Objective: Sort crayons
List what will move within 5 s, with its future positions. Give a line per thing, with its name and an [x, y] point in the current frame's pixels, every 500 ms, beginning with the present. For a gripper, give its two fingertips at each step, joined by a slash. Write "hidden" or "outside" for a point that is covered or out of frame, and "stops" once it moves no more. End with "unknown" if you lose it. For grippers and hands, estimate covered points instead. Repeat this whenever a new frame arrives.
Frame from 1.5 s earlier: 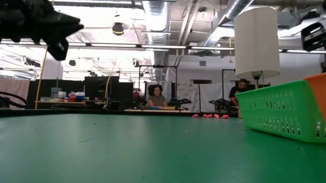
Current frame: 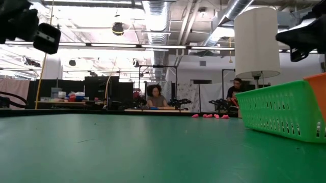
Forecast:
robot's left gripper: [36, 7]/[28, 2] [28, 17]/[19, 12] [50, 24]/[44, 20] [56, 19]/[51, 15] [56, 25]/[50, 21] [54, 32]/[49, 28] stops
robot's right gripper: [278, 39]/[278, 39] [263, 46]/[263, 46] [260, 46]/[260, 46] [257, 49]/[257, 49] stops

